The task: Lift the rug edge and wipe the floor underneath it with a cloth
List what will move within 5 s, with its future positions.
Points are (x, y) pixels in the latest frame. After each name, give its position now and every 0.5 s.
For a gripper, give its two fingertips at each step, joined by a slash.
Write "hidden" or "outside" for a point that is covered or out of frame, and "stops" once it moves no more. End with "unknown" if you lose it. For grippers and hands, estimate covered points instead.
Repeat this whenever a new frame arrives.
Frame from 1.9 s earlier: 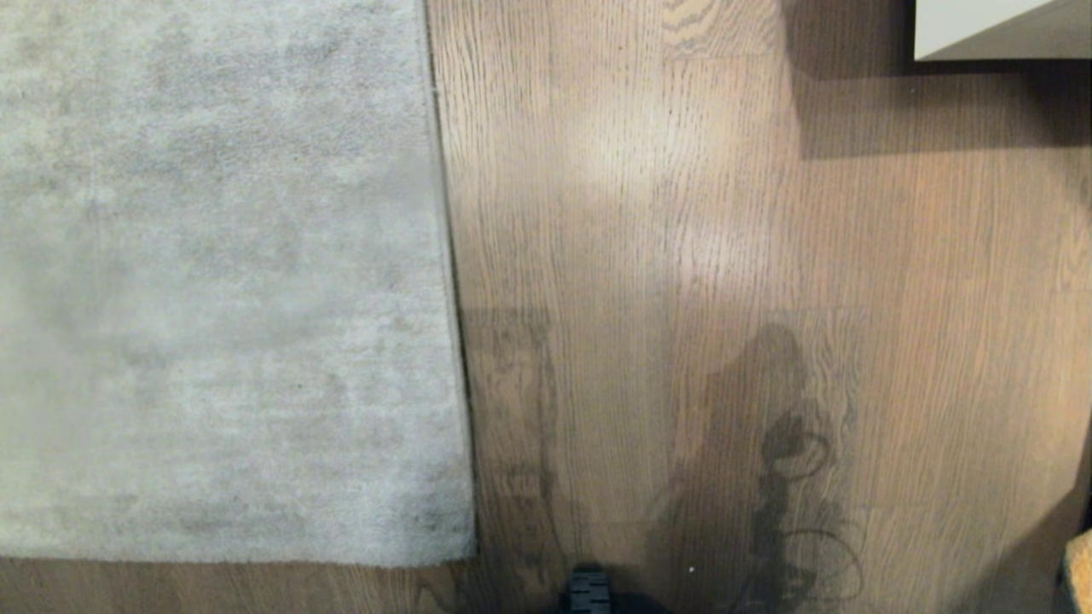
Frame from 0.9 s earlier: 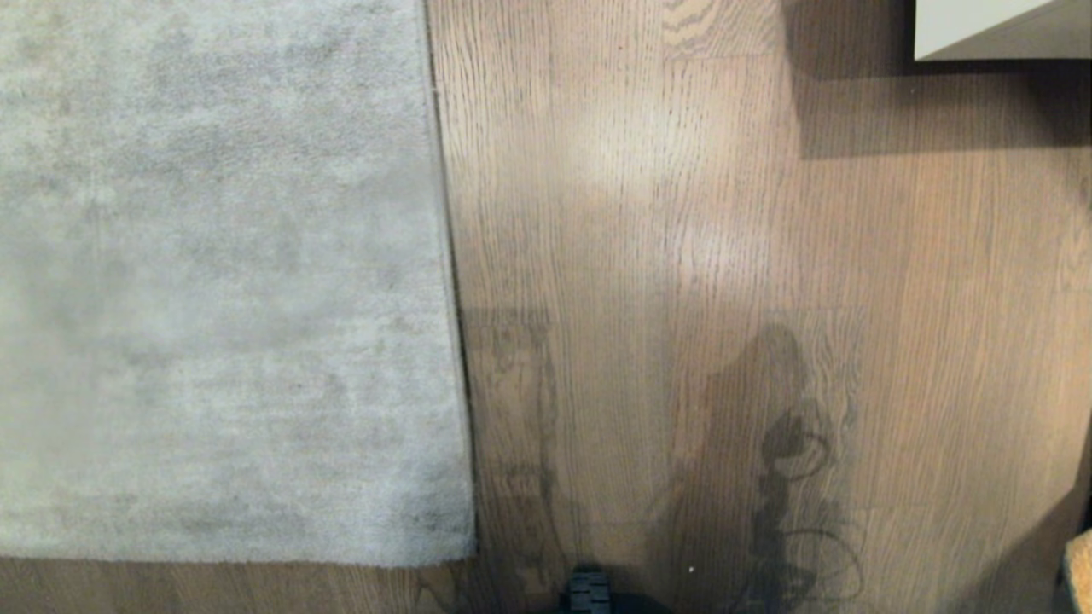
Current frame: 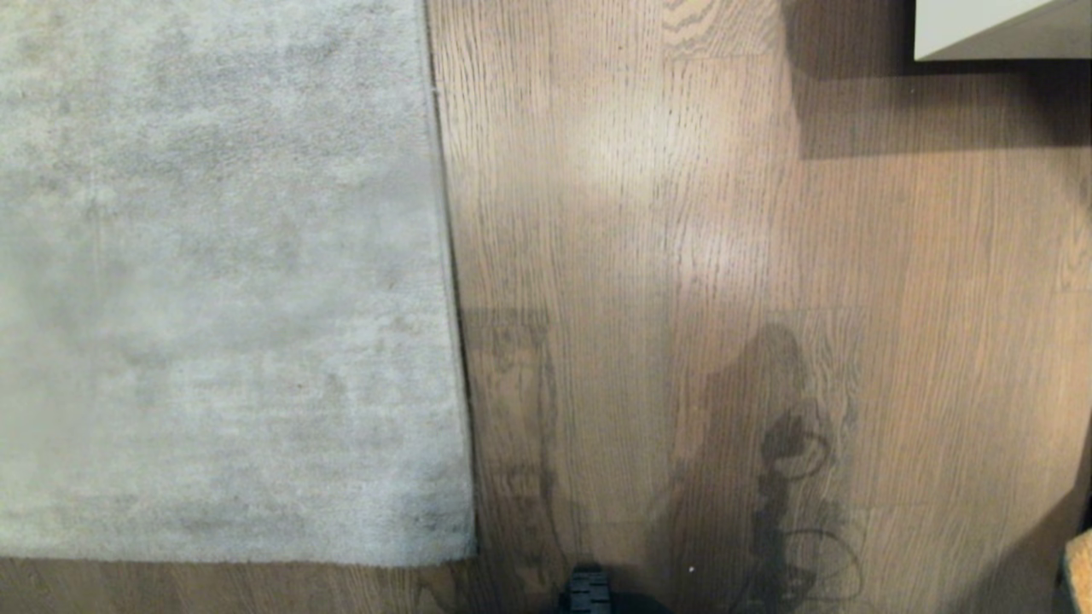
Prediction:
robot's left gripper: outside outside outside outside outside (209, 588)/(212, 588) (319, 528)/(321, 528) (416, 505)/(418, 506) (438, 487)/(481, 499) (426, 480)/(489, 499) (413, 459)/(483, 483)

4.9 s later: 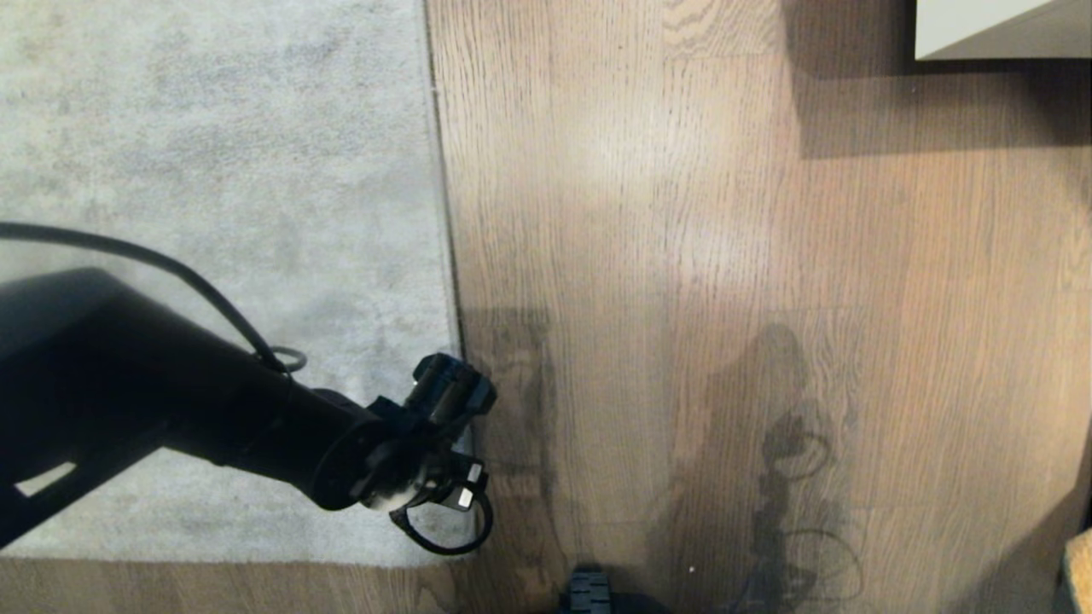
robot's left gripper: (417, 465)/(486, 487) (403, 453)/(473, 481) (404, 445)/(475, 476) (422, 426)/(490, 454) (416, 413)/(479, 445) (394, 402)/(456, 437) (371, 391)/(436, 430) (346, 366)/(415, 404) (348, 339)/(419, 376) (354, 361)/(423, 403) (346, 400)/(411, 451)

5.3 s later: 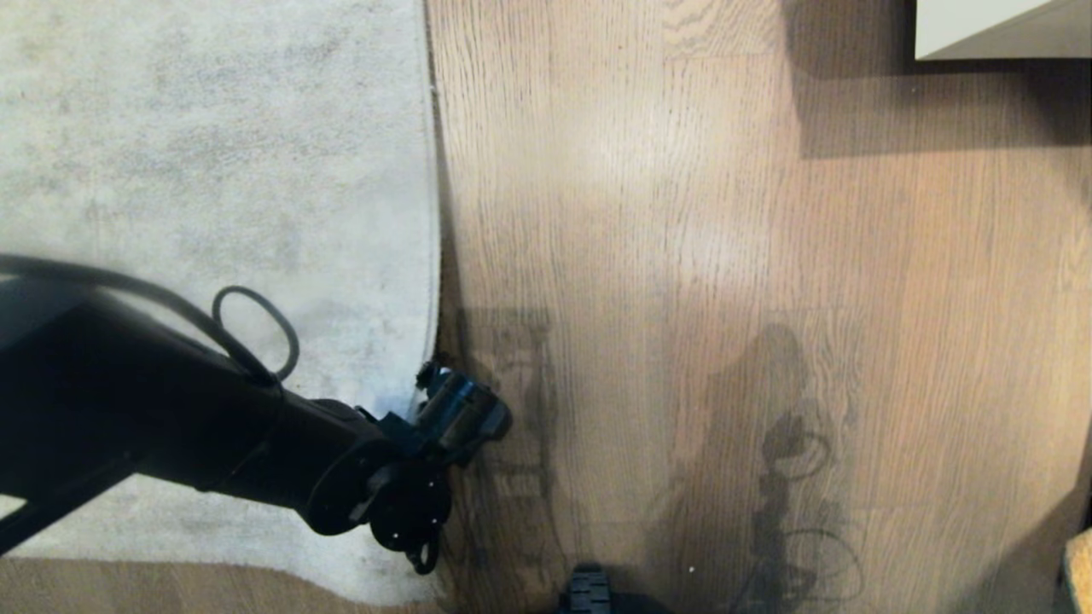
robot's left gripper: (342, 414)/(407, 468) (331, 440)/(398, 491) (308, 453)/(373, 505) (311, 462)/(378, 514) (305, 481)/(375, 530) (303, 491)/(370, 544) (301, 494)/(369, 545) (321, 511)/(356, 537) (333, 526)/(339, 530) (333, 516)/(338, 520) (321, 496)/(328, 499)

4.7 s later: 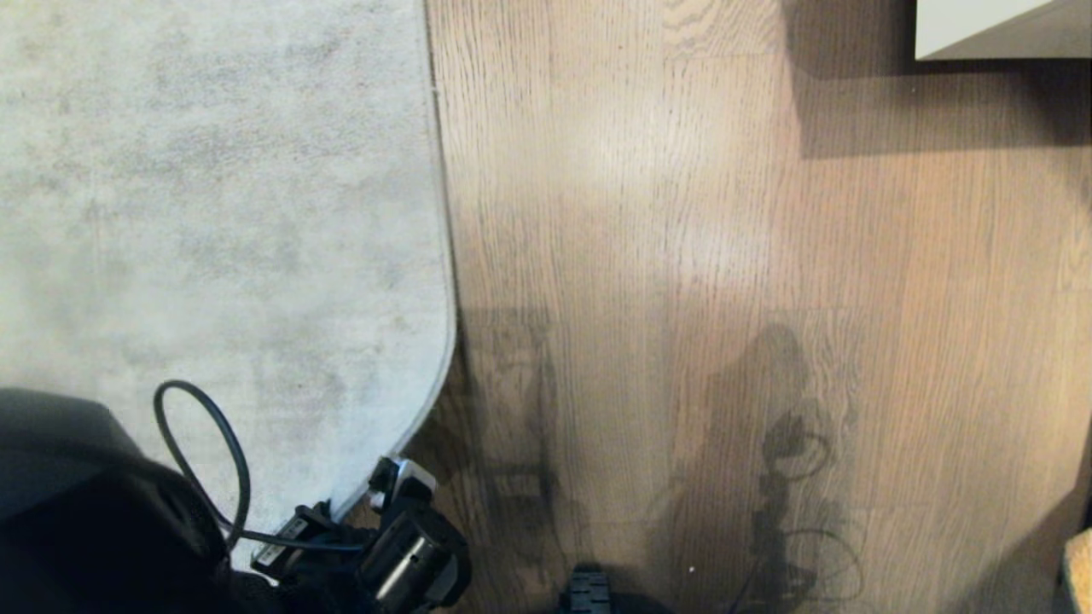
robot's left gripper: (331, 507)/(337, 511) (309, 489)/(316, 492) (284, 485)/(291, 489) (273, 469)/(280, 474) (280, 465)/(288, 469) (279, 449)/(287, 453) (278, 438)/(286, 442) (270, 443)/(277, 447) (246, 435)/(255, 439) (205, 436)/(215, 440) (196, 444)/(205, 447)

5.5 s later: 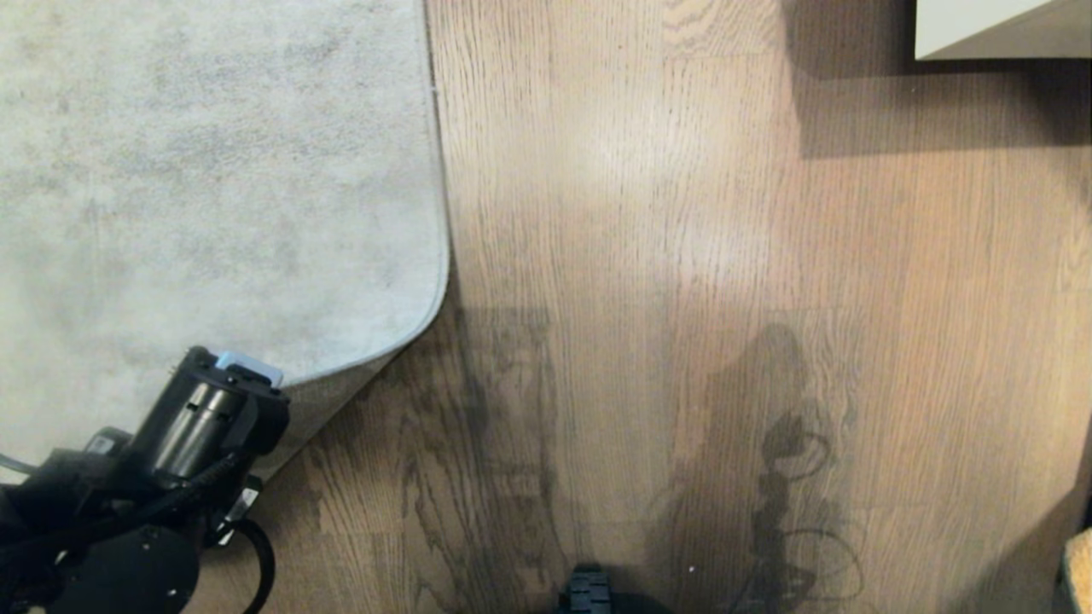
light grey rug: (201, 259) (201, 259) (200, 259) (200, 259) (211, 260) (230, 262) (245, 264) (257, 265) (267, 262) stops
robot's left gripper: (192, 453)/(201, 457) (187, 458)/(196, 462) (185, 460)/(195, 463) (183, 462)/(192, 466) (183, 462)/(192, 466) (182, 465)/(191, 469) (182, 461)/(192, 465) (224, 450)/(233, 454) (270, 419)/(278, 422) (313, 394)/(320, 397) (322, 381)/(329, 384)

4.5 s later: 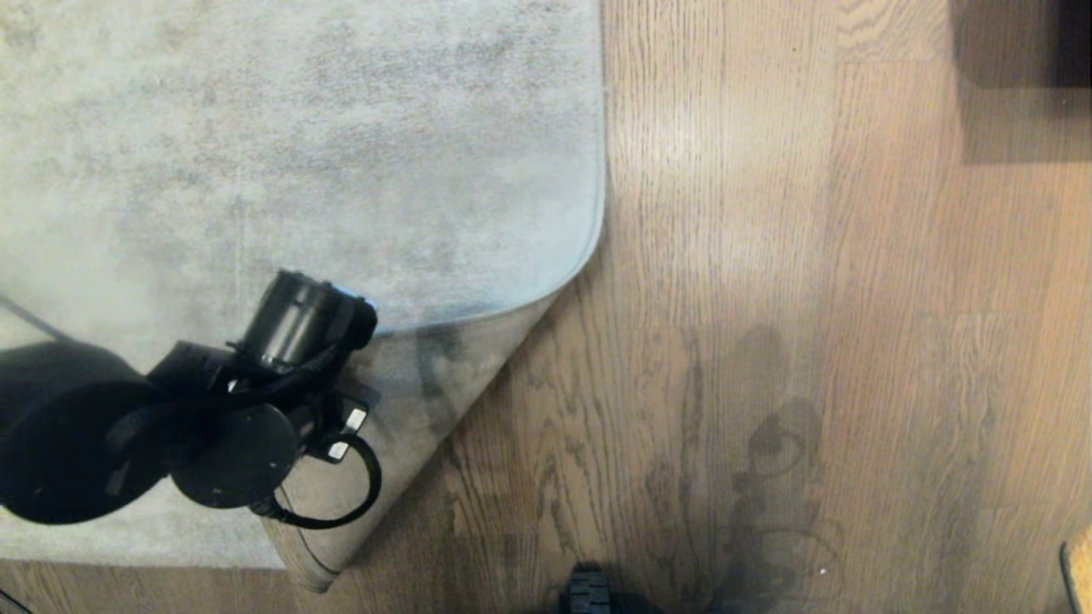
orange and grey cloth: (1080, 573) (1084, 567) (1087, 527) (1032, 476) (898, 445) (769, 447) (648, 459) (586, 505) (554, 504) (540, 486) (534, 460)
robot's left gripper: (315, 392)/(323, 395) (321, 380)/(328, 383) (318, 375)/(326, 378) (327, 374)/(335, 378) (337, 374)/(345, 377) (340, 371)/(347, 375) (331, 370)/(338, 373) (331, 372)/(338, 375) (328, 374)/(335, 377) stops
robot's right gripper: outside outside outside (1042, 536)/(1048, 527) (887, 482)/(890, 475) (740, 456)/(744, 449) (653, 493)/(657, 486) (588, 533)/(593, 527) (553, 534)/(558, 529) (535, 514)/(541, 509) (528, 475)/(534, 472)

